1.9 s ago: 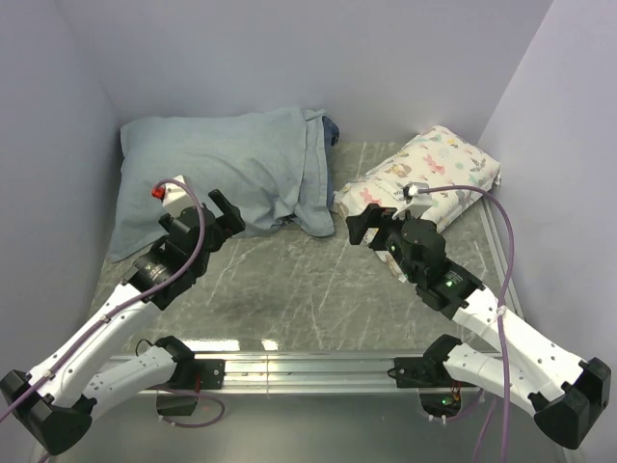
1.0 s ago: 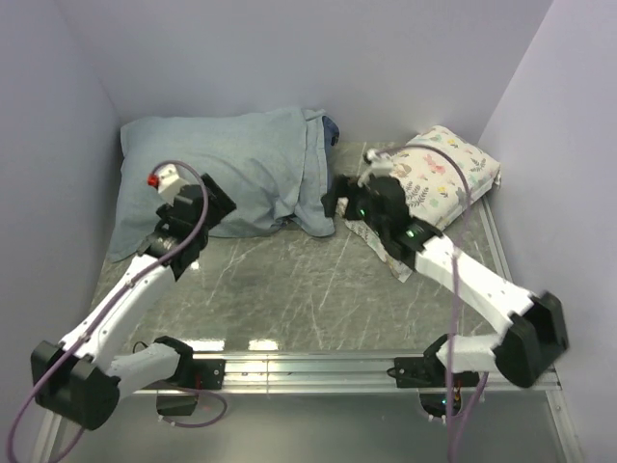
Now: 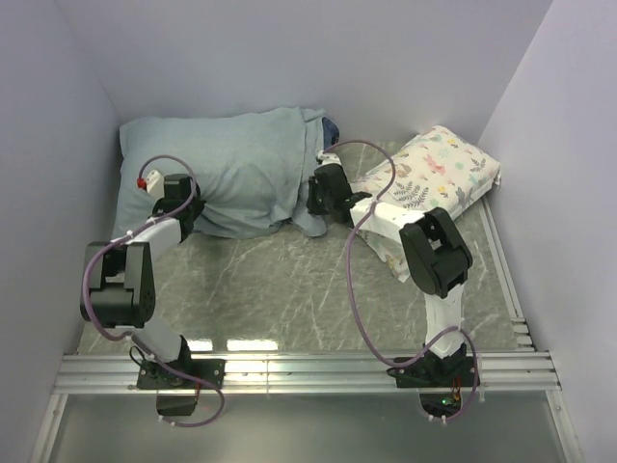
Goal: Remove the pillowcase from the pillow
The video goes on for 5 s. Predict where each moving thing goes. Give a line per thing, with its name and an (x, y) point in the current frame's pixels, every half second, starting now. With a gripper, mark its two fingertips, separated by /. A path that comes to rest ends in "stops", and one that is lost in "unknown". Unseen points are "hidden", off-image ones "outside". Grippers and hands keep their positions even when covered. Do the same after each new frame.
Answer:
blue-grey pillowcase: (223, 175) (206, 186) (200, 208) (213, 229) (212, 247) (207, 249) stops
robot's left gripper: (195, 205)/(196, 204) (172, 189)/(172, 189) (156, 174)/(156, 174) (153, 193)/(153, 193) (175, 183)/(202, 169) (249, 229)/(278, 230) (260, 233)/(260, 233) (233, 212)/(233, 212) (216, 207)/(226, 204) (234, 223)/(258, 220) (244, 226)/(244, 226)
robot's right gripper: (307, 205)/(312, 205) (311, 184)/(311, 184) (310, 215)/(310, 215) (318, 312)/(318, 312) (319, 300)/(321, 299) (314, 276)/(336, 269) (286, 272)/(299, 268) (335, 262)/(335, 262) (289, 254)/(310, 247) (262, 256)/(283, 247) (275, 253)/(275, 253)

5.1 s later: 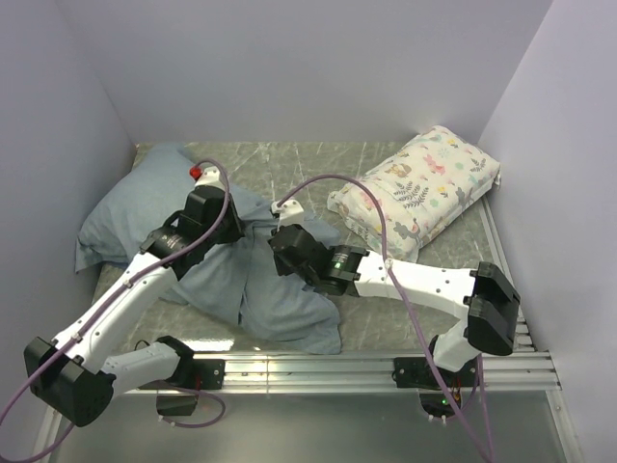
blue-grey pillowcase: (207, 249) (210, 250) (210, 250) (210, 250) (214, 249) (216, 250) (218, 251) (218, 251) (218, 251) (222, 243) (219, 238)
white pillow: hidden (220, 241) (220, 241) (220, 241) (224, 240) (226, 241) (227, 242) (227, 242) (227, 242) (229, 233) (226, 224)
robot's left gripper: (242, 224)/(242, 224) (198, 204)/(198, 204) (207, 211)/(207, 211) (213, 212)/(213, 212) (220, 215)/(220, 215) (216, 197)/(232, 192) (277, 194)/(309, 199) (289, 225)/(319, 234) (299, 222)/(299, 222) (288, 219)/(288, 219) (275, 196)/(275, 196)
robot's right gripper: (277, 252)/(277, 252) (343, 260)/(343, 260) (328, 264)/(342, 263) (289, 220)/(313, 215) (334, 216)/(334, 216) (323, 232)/(323, 232) (320, 231)/(320, 231) (320, 232)/(320, 232) (325, 227)/(325, 227) (322, 198)/(322, 198) (317, 222)/(317, 222)

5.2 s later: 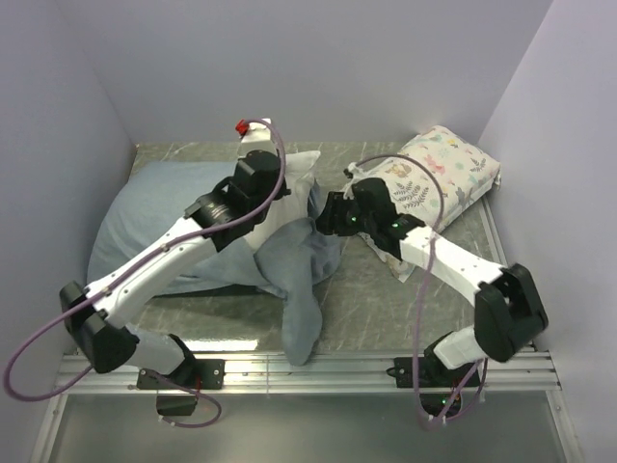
blue-grey pillowcase: (217, 236) (215, 224) (215, 220) (213, 220) (209, 225) (208, 228) (209, 229) (210, 231) (212, 228) (223, 225) (228, 219)
white pillow: (224, 220) (224, 209) (229, 204) (231, 201) (228, 208) (228, 213) (229, 215) (232, 218) (236, 215) (245, 207) (251, 195)
robot's left gripper: (280, 171)/(280, 171) (283, 157)/(283, 157) (284, 151)/(284, 151) (267, 125)/(267, 125) (270, 140)/(270, 140) (276, 151)/(276, 151) (280, 154)/(280, 154) (289, 162)/(289, 162) (289, 168)/(294, 167) (232, 165)/(264, 157) (191, 196)/(223, 183)
robot's right gripper: (314, 225)/(328, 224) (299, 215)/(321, 210) (316, 227)/(317, 227) (325, 259)/(325, 259) (290, 259)/(297, 258) (321, 230)/(342, 228) (298, 247)/(323, 238) (289, 248)/(315, 240) (290, 232)/(290, 232) (302, 218)/(302, 218) (300, 205)/(301, 205)

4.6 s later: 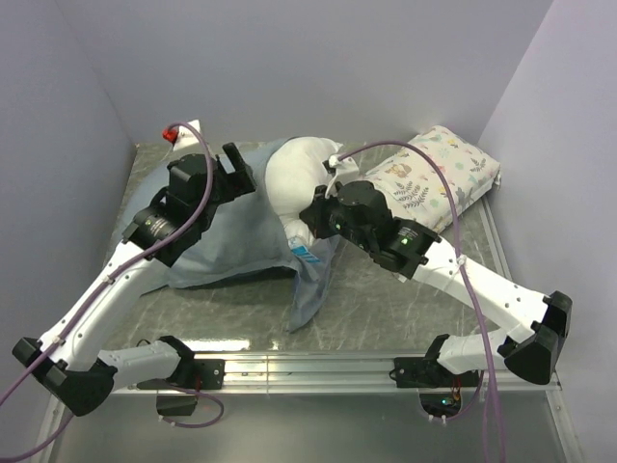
blue-grey pillowcase: (227, 224) (228, 218) (253, 213) (275, 209) (273, 209) (273, 209) (272, 209) (273, 209) stops
white pillow: (248, 205) (252, 192) (272, 172) (290, 164) (290, 165) (289, 165) (289, 165) (292, 167) (299, 166) stops
robot's left gripper: (215, 179)/(250, 168) (195, 192)/(211, 185) (167, 186)/(167, 186) (189, 175)/(210, 162) (228, 193)/(246, 187) (227, 192)/(245, 189) (240, 191)/(243, 191) (194, 155)/(194, 155) (205, 155)/(223, 149) (246, 189)/(260, 190) (253, 188)/(253, 188)
robot's right gripper: (302, 213)/(303, 213) (297, 197)/(298, 197) (306, 137)/(307, 136) (324, 130)/(325, 130) (323, 131)/(323, 131) (322, 130)/(323, 130) (322, 130)/(323, 130) (333, 131)/(333, 131) (347, 134)/(347, 134) stops

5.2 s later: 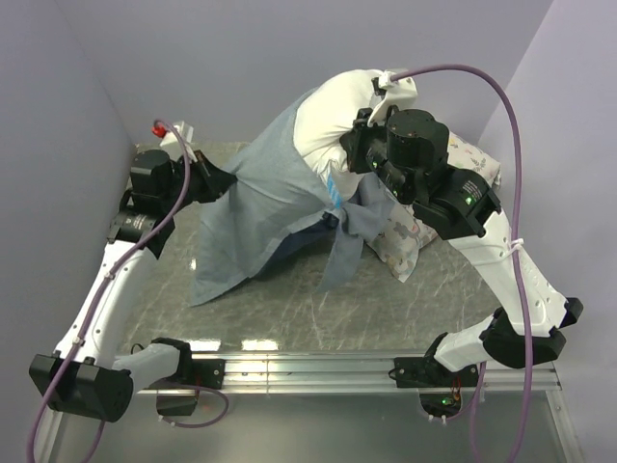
blue-grey pillowcase: (276, 207) (250, 203) (206, 192) (207, 223) (211, 227) (207, 224) (198, 222) (198, 229) (206, 242) (211, 226) (222, 224)
white pillow: (302, 167) (297, 167) (280, 180) (280, 241) (287, 252) (283, 252) (277, 251) (282, 246) (297, 236) (304, 242) (310, 245)
robot's left gripper: (235, 177)/(235, 177) (179, 150)/(179, 150) (154, 141)/(154, 141) (146, 181)/(164, 169) (239, 142)/(269, 147) (277, 184)/(299, 195) (276, 193)/(277, 194) (207, 169)/(207, 169) (195, 174)/(195, 174) (202, 148)/(225, 142) (206, 176)/(240, 166)
robot's right gripper: (344, 135)/(345, 135) (347, 139)/(347, 139) (349, 182)/(350, 182) (332, 289)/(333, 289) (338, 291)/(366, 285) (333, 244)/(363, 245) (332, 249)/(332, 249) (344, 250)/(344, 250) (378, 214)/(378, 214) (376, 240)/(376, 240) (365, 240)/(393, 239)

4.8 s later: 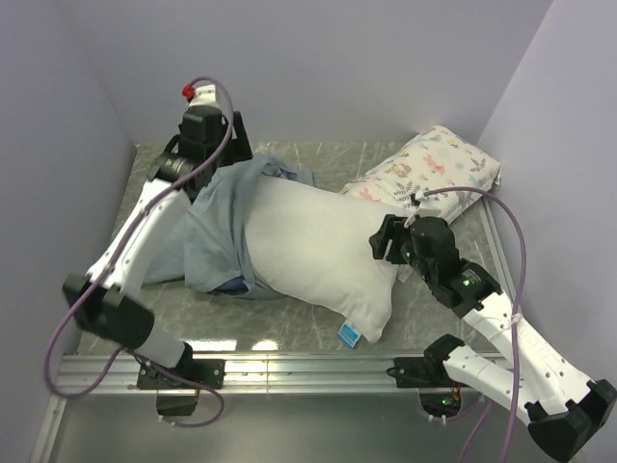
blue-grey pillowcase: (213, 228) (234, 219) (234, 219) (232, 220) (223, 224) (233, 208) (232, 203) (227, 206) (225, 208) (227, 207) (229, 205)
white pillow: (308, 245) (313, 246) (313, 246) (315, 243) (321, 229) (327, 234) (325, 234) (318, 232) stops
robot's left gripper: (214, 151)/(245, 145) (214, 227)/(245, 215) (217, 234)/(241, 223) (216, 225)/(244, 213) (188, 143)/(221, 130) (241, 206)/(272, 201) (271, 209)/(273, 209) (193, 193)/(193, 193) (215, 195)/(215, 195) (220, 197)/(220, 197) (213, 189)/(213, 189)
robot's right gripper: (370, 238)/(393, 239) (327, 262)/(356, 247) (292, 292)/(312, 266) (298, 266)/(298, 266) (305, 172)/(305, 172) (328, 205)/(328, 205) (329, 202)/(329, 202) (334, 198)/(334, 198) (320, 185)/(347, 179) (270, 235)/(297, 211) (288, 227)/(288, 227)

